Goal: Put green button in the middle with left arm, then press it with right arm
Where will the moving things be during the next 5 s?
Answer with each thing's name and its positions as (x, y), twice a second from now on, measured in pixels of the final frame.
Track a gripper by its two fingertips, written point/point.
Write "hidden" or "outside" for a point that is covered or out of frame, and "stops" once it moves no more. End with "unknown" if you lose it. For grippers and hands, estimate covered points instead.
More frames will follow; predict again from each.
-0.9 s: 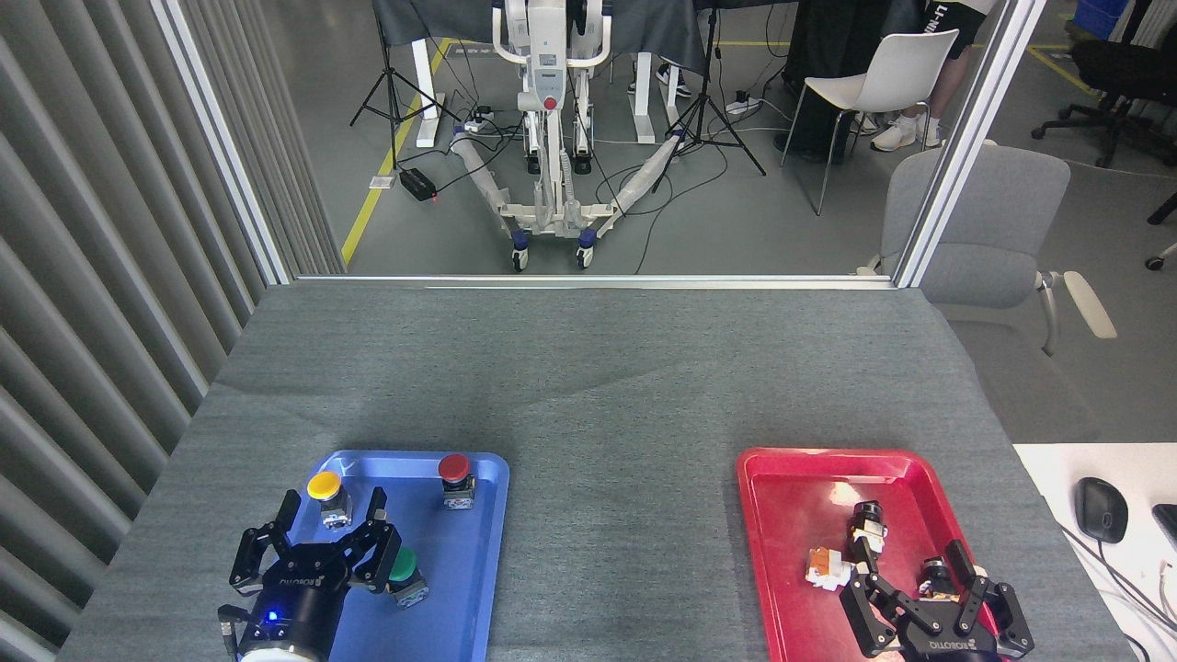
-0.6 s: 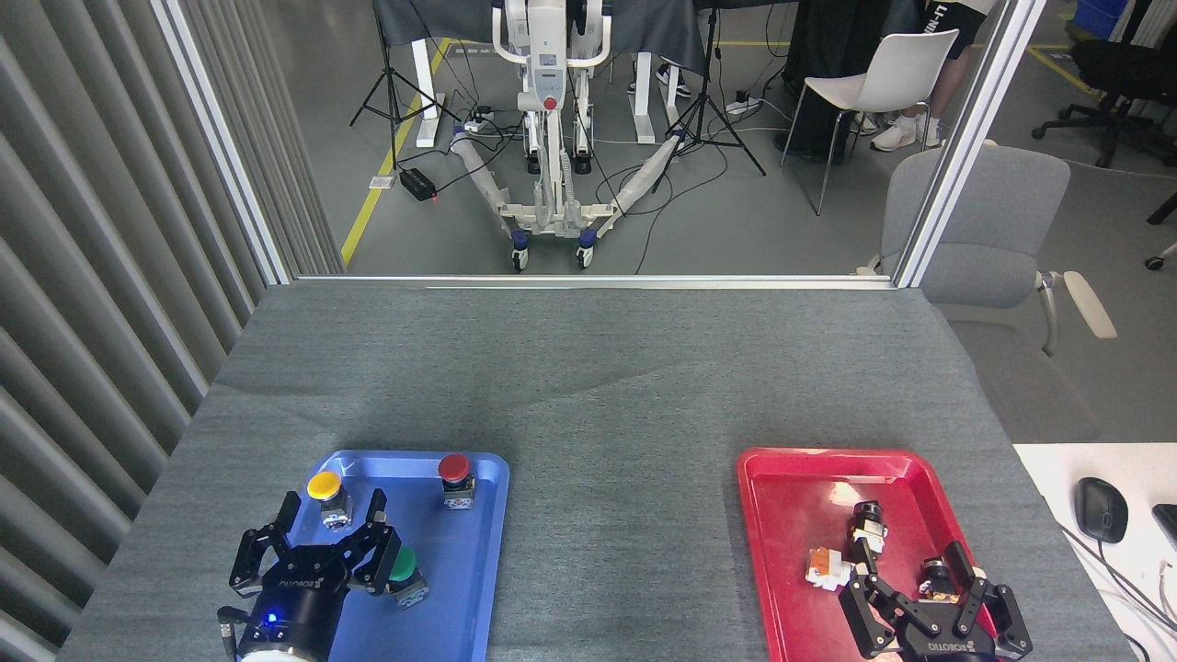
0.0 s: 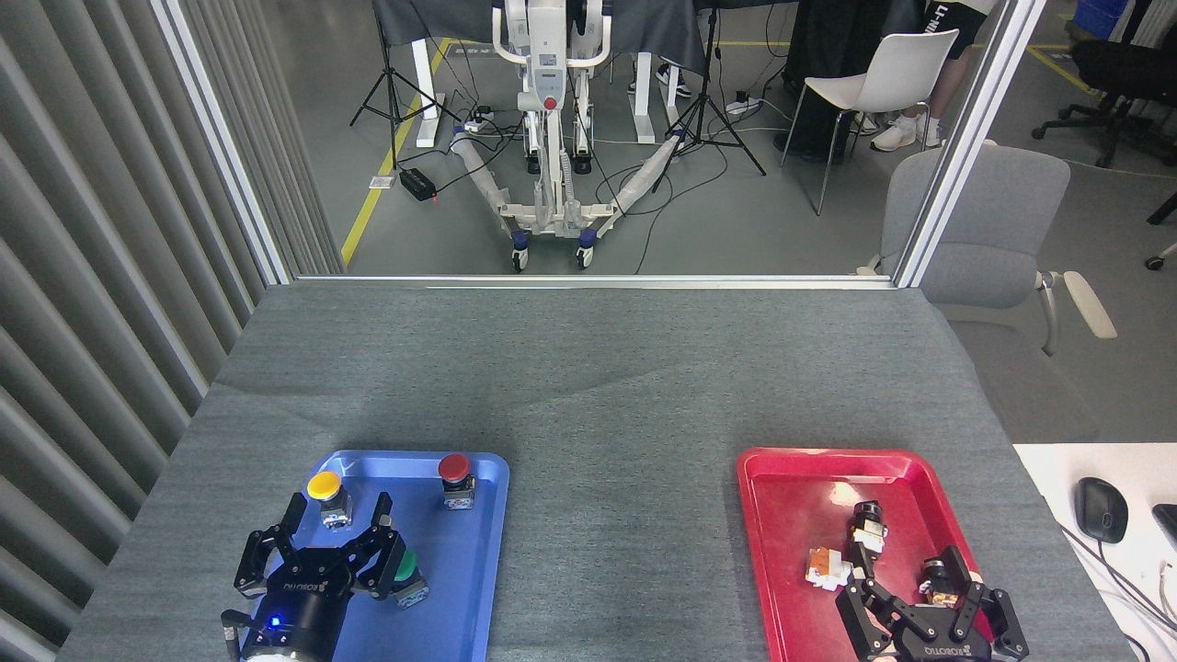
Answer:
green push button: (405, 576) (405, 576) (405, 576) (405, 576) (405, 576) (405, 576) (405, 576) (405, 576) (393, 577) (483, 527) (586, 519)
robot's left gripper: (301, 491)/(379, 489) (300, 499)/(378, 497) (302, 500)/(380, 497) (304, 499)/(379, 496) (345, 525)/(424, 520) (371, 569)/(450, 561) (376, 586)/(452, 575) (376, 573)/(442, 561) (381, 566)/(395, 564) (448, 506)/(453, 507) (611, 492)/(615, 494)
robot's right gripper: (943, 550)/(858, 548) (934, 548)/(848, 551) (931, 547)/(846, 551) (932, 544)/(847, 548) (927, 544)/(842, 547) (923, 545)/(838, 548) stops

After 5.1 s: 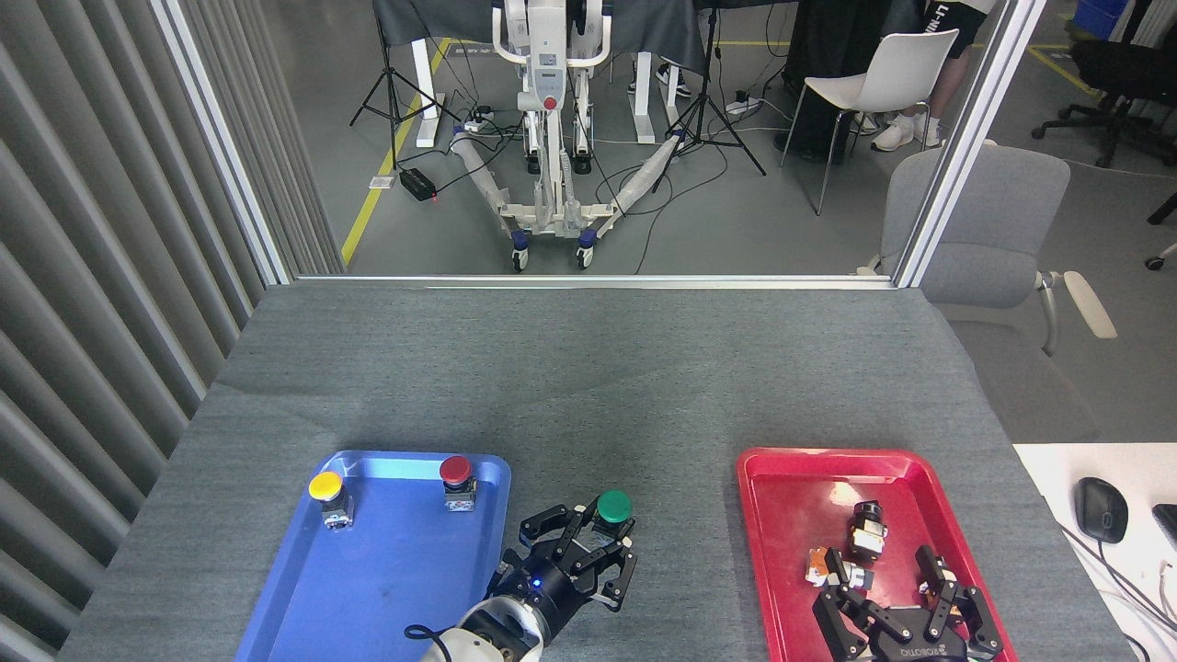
green push button: (609, 520) (613, 542) (623, 553) stops
robot's left gripper: (615, 500)/(619, 503) (618, 532)/(624, 536) (598, 522)/(655, 562) (556, 493)/(624, 526) (358, 525)/(438, 527) (320, 545)/(401, 542) (321, 543)/(402, 539) (321, 543)/(402, 540) (321, 543)/(402, 539) (326, 539)/(406, 536) (305, 521)/(388, 520)
robot's right gripper: (917, 549)/(834, 552) (914, 550)/(831, 554) (909, 553)/(826, 556) (887, 542)/(815, 545) (789, 517)/(789, 517) (661, 499)/(661, 499) (606, 534)/(606, 534) (617, 520)/(611, 521) (739, 509)/(663, 521) (868, 561)/(785, 568) (902, 569)/(815, 574)

